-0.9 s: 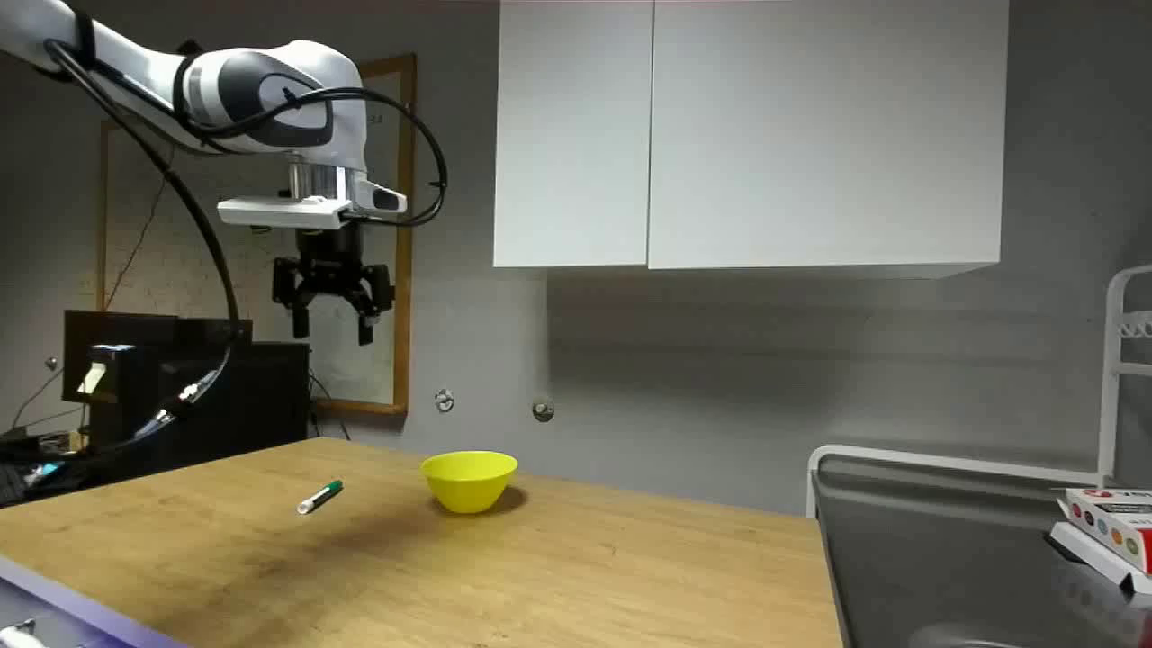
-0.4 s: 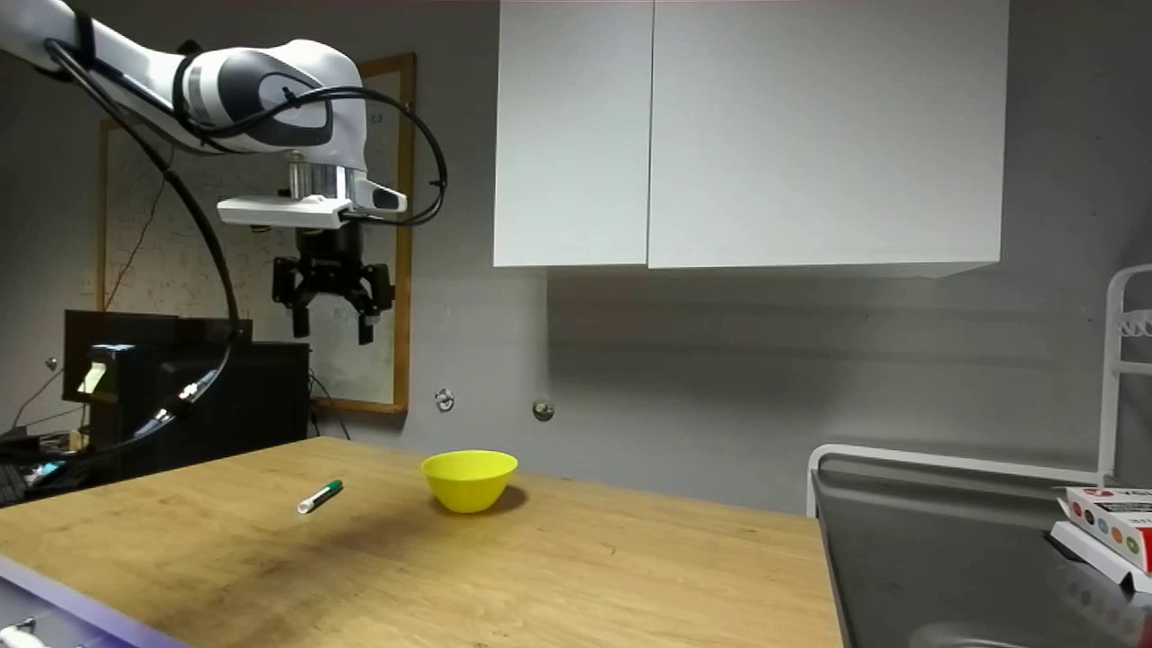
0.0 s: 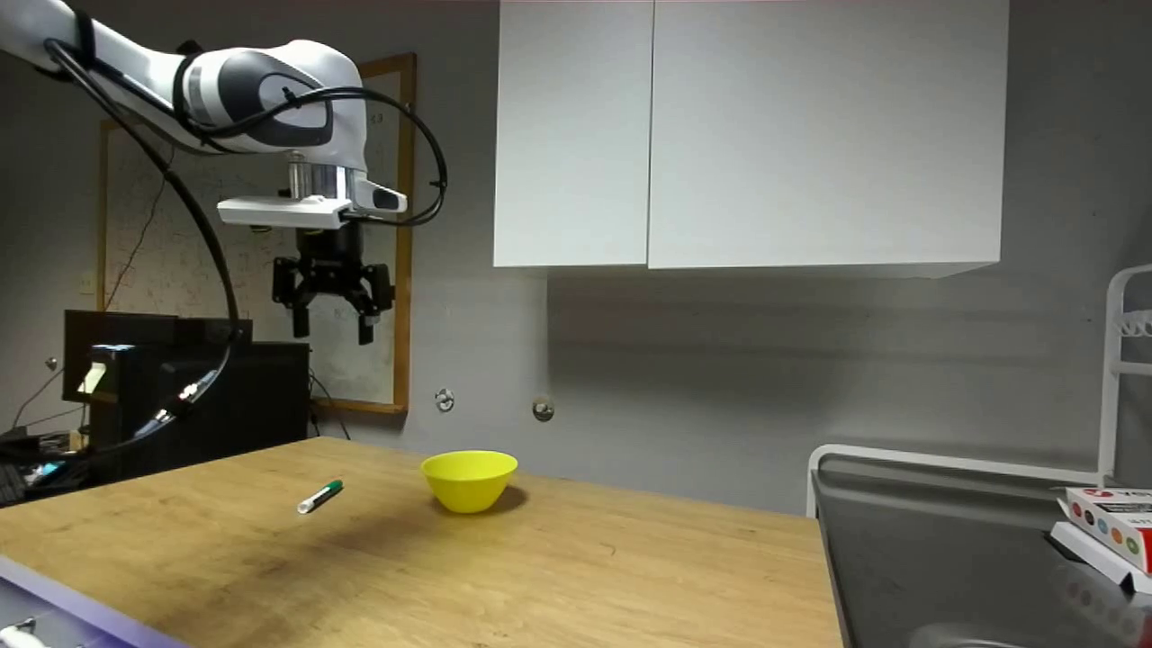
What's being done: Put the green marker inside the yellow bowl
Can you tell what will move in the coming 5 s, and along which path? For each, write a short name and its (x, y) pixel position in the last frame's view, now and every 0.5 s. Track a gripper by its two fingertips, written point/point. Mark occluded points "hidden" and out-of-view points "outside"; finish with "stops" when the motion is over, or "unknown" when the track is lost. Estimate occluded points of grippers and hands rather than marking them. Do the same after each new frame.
gripper: (363, 345)/(304, 338) (375, 349)/(317, 345) (353, 358)/(297, 358) (381, 367)/(331, 368) (393, 405)/(345, 403) (378, 433)/(330, 430) (367, 457)/(317, 453) (365, 461)/(314, 457) (353, 461)/(302, 458) (349, 477)/(299, 478) (349, 501)/(302, 501)

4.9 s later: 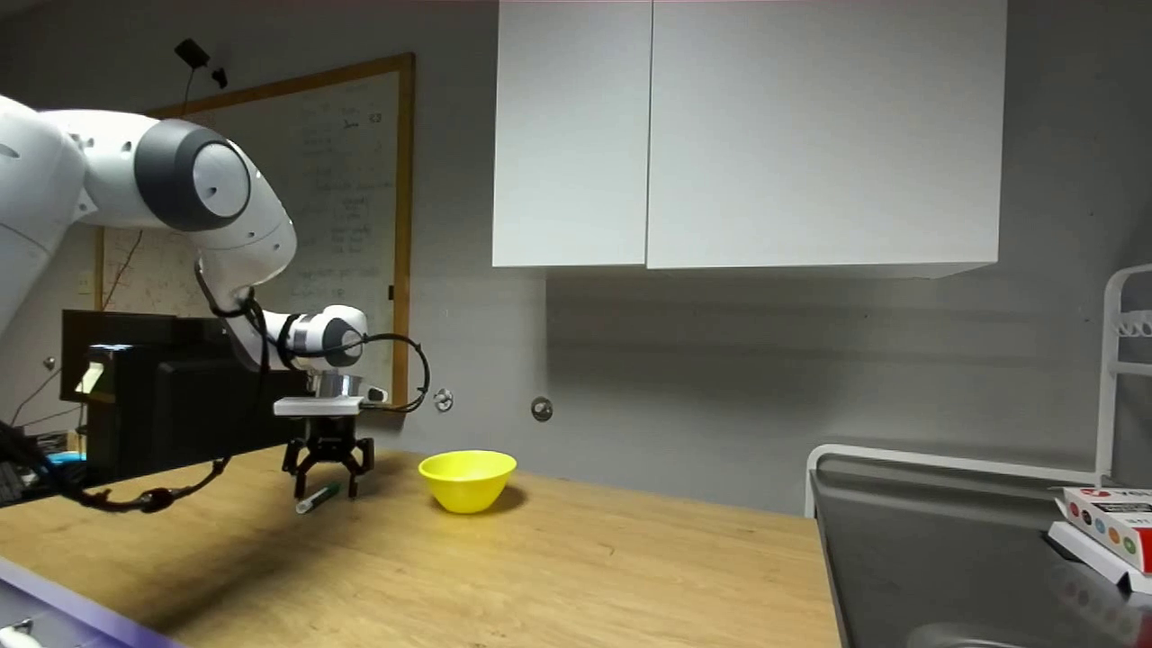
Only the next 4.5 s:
green marker: (319, 497) (319, 497) (329, 481) (367, 393) (409, 398) (449, 410) (468, 432) (479, 449) (482, 467) (475, 475)
gripper: (350, 498)/(300, 499) (343, 499)/(316, 499) (342, 483)/(330, 485) (378, 396)/(367, 399) (434, 369)/(424, 373) (464, 409)/(456, 412) (482, 433)/(474, 436) (493, 451)/(486, 453) (494, 464)/(479, 468) (491, 443)/(461, 450)

